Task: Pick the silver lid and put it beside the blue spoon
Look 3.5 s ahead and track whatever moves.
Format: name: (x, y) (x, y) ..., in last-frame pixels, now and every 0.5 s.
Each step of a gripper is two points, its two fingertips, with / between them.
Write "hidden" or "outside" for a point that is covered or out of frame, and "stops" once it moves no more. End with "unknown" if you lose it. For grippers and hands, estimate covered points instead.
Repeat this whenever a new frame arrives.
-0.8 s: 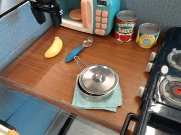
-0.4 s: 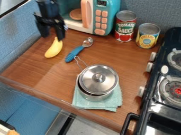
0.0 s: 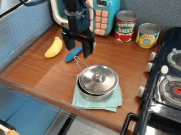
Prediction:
silver lid: (99, 79) (99, 80) (99, 80) (98, 78) (99, 52) (102, 43) (103, 50) (103, 56)
black robot gripper: (70, 49)/(87, 57) (80, 60)/(92, 66) (89, 72)/(98, 76) (94, 78)/(101, 81) (96, 53)/(102, 56) (99, 44)/(105, 47) (98, 48)/(107, 51) (97, 50)/(109, 55)

